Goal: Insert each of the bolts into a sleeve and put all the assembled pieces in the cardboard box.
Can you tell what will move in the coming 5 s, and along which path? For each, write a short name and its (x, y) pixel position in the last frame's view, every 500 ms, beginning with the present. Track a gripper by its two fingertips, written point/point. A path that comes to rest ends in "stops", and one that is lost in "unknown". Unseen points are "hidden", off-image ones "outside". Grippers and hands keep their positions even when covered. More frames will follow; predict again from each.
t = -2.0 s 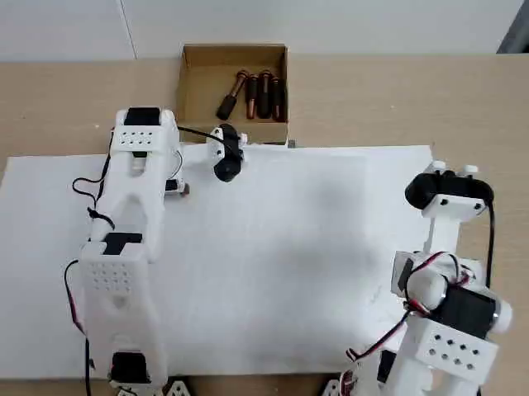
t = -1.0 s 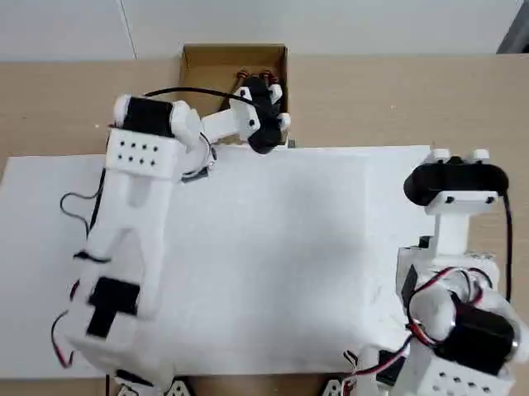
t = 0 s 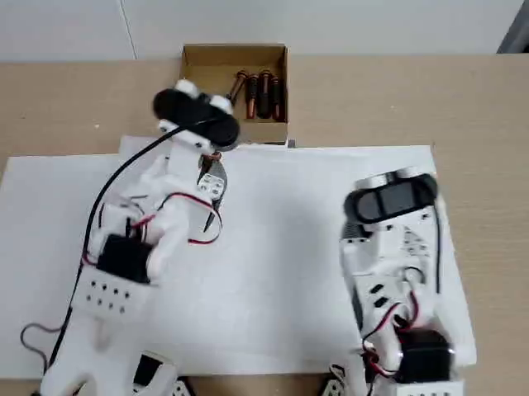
copper-colored bolt: (214, 171) (229, 188) (238, 199) (239, 200) (239, 200) (249, 205) (252, 209) (259, 228) (264, 237) hidden (288, 220)
left gripper: (207, 158)/(218, 162) (217, 173)/(230, 175) (223, 182)/(236, 183) (222, 182)/(236, 183) (221, 181)/(236, 182) (232, 188)/(247, 189) (234, 193)/(249, 195) (243, 216)/(257, 219) (247, 220)/(267, 230) (228, 209)/(259, 216) (172, 207)/(187, 209)
right gripper: (348, 227)/(362, 224) (300, 228)/(313, 223) (270, 230)/(281, 222) (265, 231)/(276, 223) (260, 233)/(271, 224) (260, 233)/(271, 225) (258, 235)/(270, 227) (258, 237)/(269, 229) (258, 238)/(269, 229) (258, 238)/(269, 229) (276, 226)/(289, 220)

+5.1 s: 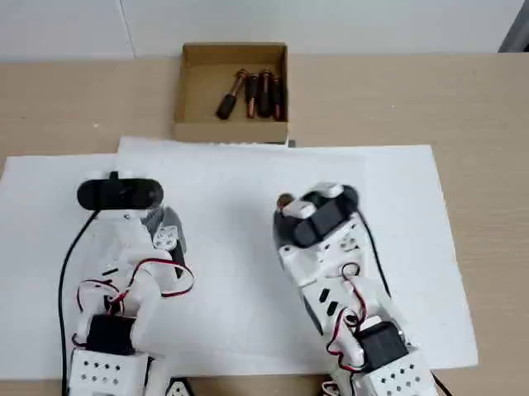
copper-colored bolt: (288, 220) hidden hidden hidden hidden hidden hidden (253, 100) stops
left gripper: (160, 207)/(169, 209) (162, 221)/(171, 222) (164, 234)/(173, 235) (167, 235)/(175, 236) (169, 235)/(178, 236) stops
right gripper: (280, 224)/(293, 218) (281, 157)/(294, 152) (283, 91)/(295, 87) (270, 88)/(282, 84) (257, 85)/(269, 81) (244, 82)/(255, 78) (240, 66)/(268, 59) (278, 54)/(296, 49) (318, 70)/(333, 68) (372, 105)/(387, 106) (372, 154)/(385, 155)

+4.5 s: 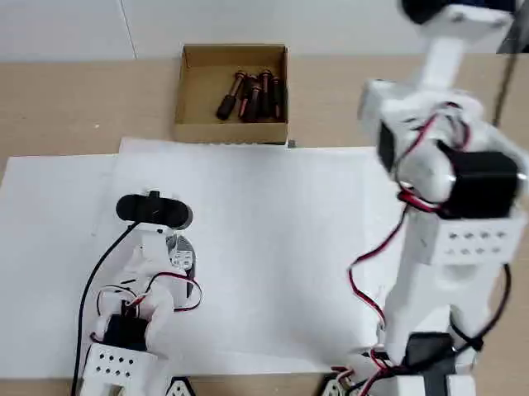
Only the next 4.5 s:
right gripper: (372, 105)/(387, 106) (372, 154)/(385, 155) (373, 204)/(384, 204) (360, 231)/(370, 230) (351, 252)/(360, 251) (348, 260)/(356, 260) stops

